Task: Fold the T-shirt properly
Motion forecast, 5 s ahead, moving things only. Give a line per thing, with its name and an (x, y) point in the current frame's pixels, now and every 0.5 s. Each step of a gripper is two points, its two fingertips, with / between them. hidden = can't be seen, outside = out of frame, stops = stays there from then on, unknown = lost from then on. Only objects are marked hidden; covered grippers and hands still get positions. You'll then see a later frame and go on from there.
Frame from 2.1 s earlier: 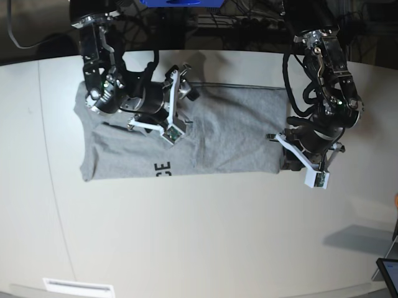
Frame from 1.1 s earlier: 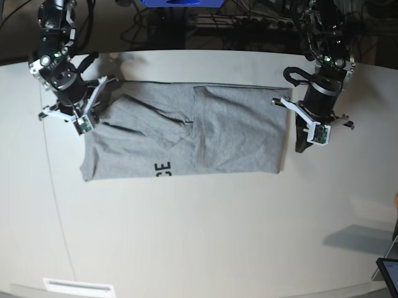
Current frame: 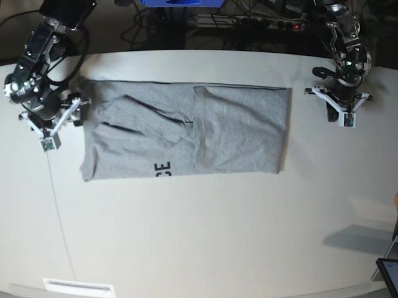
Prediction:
grey T-shirt with black lettering: (185, 129) (185, 129) (185, 129) (186, 129) (187, 129) (188, 129) (189, 129) (179, 128) (171, 128) (167, 129) (163, 131)
robot's left gripper: (327, 116)/(327, 116) (311, 132)/(311, 132) (310, 132)/(310, 132) (296, 135)/(296, 135) (293, 137)/(293, 137) (289, 137)/(289, 137) (282, 137)/(282, 137) (268, 138)/(268, 138) (237, 135)/(237, 135) (233, 134)/(233, 134) (237, 134)/(237, 134)
robot's right gripper: (78, 123)/(60, 126) (87, 128)/(63, 132) (96, 132)/(79, 131) (108, 131)/(90, 132) (117, 129)/(100, 131) (131, 124)/(115, 128) (129, 126)/(117, 128) (117, 126)/(113, 127) (99, 132)/(97, 132) (109, 138)/(107, 138) (101, 141)/(99, 141)

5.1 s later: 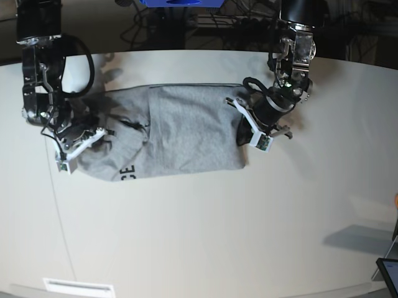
grey T-shirt with black lettering: (162, 131) (162, 132) (163, 132) (163, 132) (160, 133) (160, 135) (163, 138) (168, 137) (168, 135) (167, 133) (168, 131)
robot's left gripper: (237, 134)/(237, 134) (237, 138)/(237, 138) (236, 138)/(236, 137) (227, 136)/(227, 136) (228, 135)/(228, 135) (228, 137)/(228, 137) (220, 141)/(220, 141) (208, 140)/(208, 140) (205, 139)/(205, 139) (208, 131)/(208, 131) (210, 132)/(209, 132)
robot's right gripper: (99, 142)/(97, 141) (97, 144)/(95, 144) (104, 145)/(102, 144) (116, 142)/(114, 142) (107, 152)/(104, 151) (104, 161)/(102, 160) (128, 157)/(125, 157) (149, 151)/(147, 151) (173, 147)/(170, 147) (171, 144)/(168, 144) (183, 134)/(172, 132)

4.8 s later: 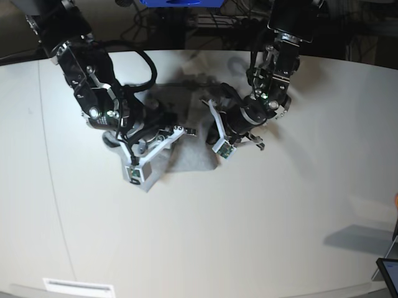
robot's left gripper: (210, 132)/(210, 132) (221, 138)/(221, 137) (253, 140)/(252, 140) (299, 128)/(299, 128) (308, 124)/(308, 124) (308, 125)/(308, 125) (308, 125)/(308, 124) (309, 125)/(309, 125) (309, 125)/(309, 125) (285, 136)/(285, 136) (285, 173)/(266, 165)
robot's right gripper: (175, 140)/(168, 139) (201, 127)/(190, 125) (215, 139)/(196, 137) (115, 168)/(110, 164) (106, 145)/(106, 145) (130, 134)/(130, 134) (152, 142)/(152, 142) (177, 141)/(177, 141) (195, 141)/(187, 139) (188, 135)/(177, 133) (121, 140)/(108, 132)

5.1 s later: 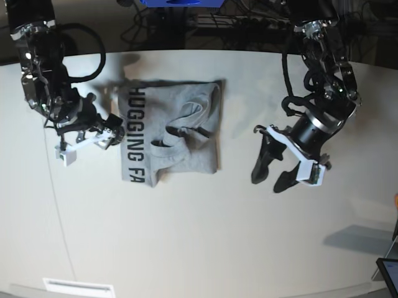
robot's left gripper: (272, 181)/(253, 172) (215, 165)/(198, 151) (203, 163)/(188, 149) (199, 166)/(184, 154) (187, 158)/(187, 158) (213, 167)/(213, 167) (211, 173)/(192, 160) (179, 162)/(162, 147) (175, 154)/(165, 146) (173, 153)/(172, 152) (190, 169)/(189, 168)

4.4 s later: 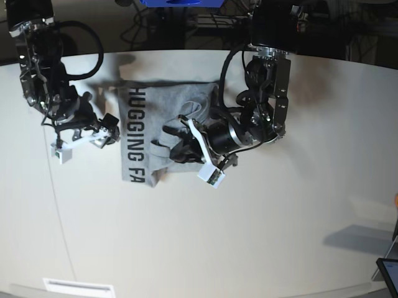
grey T-shirt with black lettering: (170, 129) (170, 130) (170, 132) (183, 137) (196, 138) (223, 142) (245, 146) stops
robot's left gripper: (173, 152)/(172, 151) (186, 167)/(185, 167) (208, 164)/(207, 163) (243, 167)/(242, 167) (254, 155)/(253, 154) (309, 164)/(307, 163) (315, 156)/(299, 146) (351, 143)/(328, 134) (305, 91)/(304, 91) (306, 90)/(306, 89) (307, 103)/(307, 103)
robot's right gripper: (114, 140)/(97, 129) (114, 140)/(97, 129) (115, 140)/(98, 129) (118, 138)/(100, 128) (136, 138)/(118, 128) (151, 130)/(132, 122) (153, 131)/(134, 124) (171, 124)/(150, 120) (168, 150)/(168, 150) (166, 169)/(165, 169) (162, 182)/(161, 183)

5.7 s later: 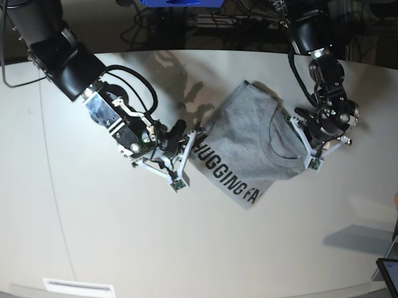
grey T-shirt with black lettering: (250, 145) (238, 146) (225, 146) (220, 147) (220, 147) (221, 147) (222, 147) (223, 148) (214, 152) (201, 158) (192, 163)
robot's left gripper: (300, 137)/(300, 136) (276, 162)/(276, 162) (239, 185)/(238, 185) (269, 212)/(269, 212) (295, 136)/(295, 136) (280, 94)/(279, 94) (278, 101)/(278, 101) (274, 117)/(274, 117) (272, 135)/(272, 135) (245, 165)/(245, 165) (226, 189)/(226, 189)
robot's right gripper: (183, 153)/(182, 153) (183, 130)/(182, 131) (190, 107)/(189, 108) (156, 113)/(155, 113) (127, 165)/(126, 165) (138, 198)/(137, 198) (163, 183)/(163, 183) (165, 178)/(164, 178) (161, 167)/(160, 168) (153, 150)/(152, 150) (149, 139)/(149, 139)

